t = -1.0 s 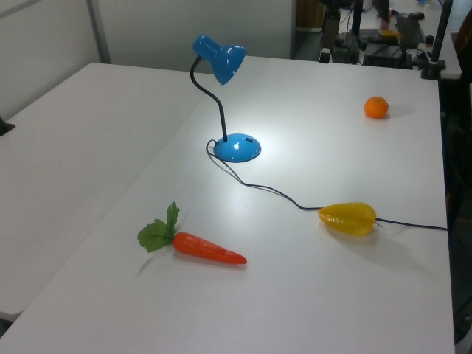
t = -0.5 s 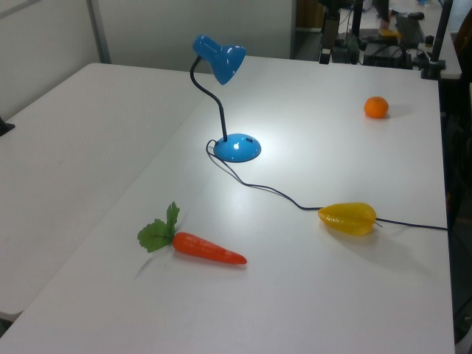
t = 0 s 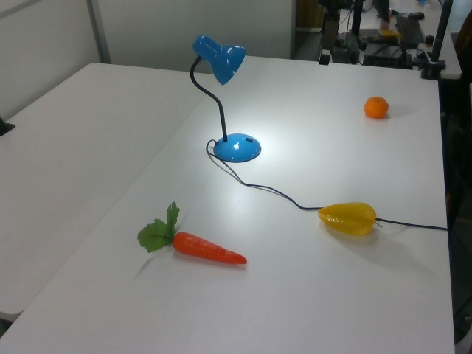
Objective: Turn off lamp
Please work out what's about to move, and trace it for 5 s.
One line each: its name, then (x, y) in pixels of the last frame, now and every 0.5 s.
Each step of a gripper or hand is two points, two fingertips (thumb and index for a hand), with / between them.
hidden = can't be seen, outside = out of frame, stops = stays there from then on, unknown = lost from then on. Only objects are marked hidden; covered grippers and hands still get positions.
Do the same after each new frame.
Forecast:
human hand: outside outside outside outside outside outside outside (467, 53)/(471, 59) (464, 55)/(470, 61) (460, 58)/(469, 64) (459, 59)/(468, 67)
gripper: (325, 50)/(323, 63) (324, 56)/(323, 65) (322, 62)/(322, 65) (321, 66)/(321, 66) (317, 77)/(317, 77) (317, 99)/(317, 99) (297, 114)/(297, 114) (277, 117)/(277, 117) (264, 124)/(264, 124) (256, 131)/(256, 131) (252, 136)/(252, 136)

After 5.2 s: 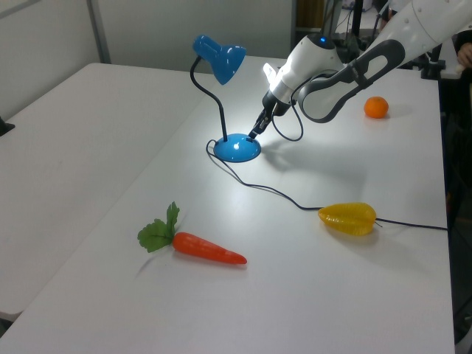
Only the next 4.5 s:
gripper: (252, 137)/(252, 137) (251, 137)/(251, 137) (251, 137)/(251, 138) (252, 139)/(252, 139) (261, 144)/(261, 144) (292, 130)/(292, 130) (325, 93)/(324, 102) (359, 44)/(353, 54) (357, 31)/(347, 40) (341, 43)/(330, 53)

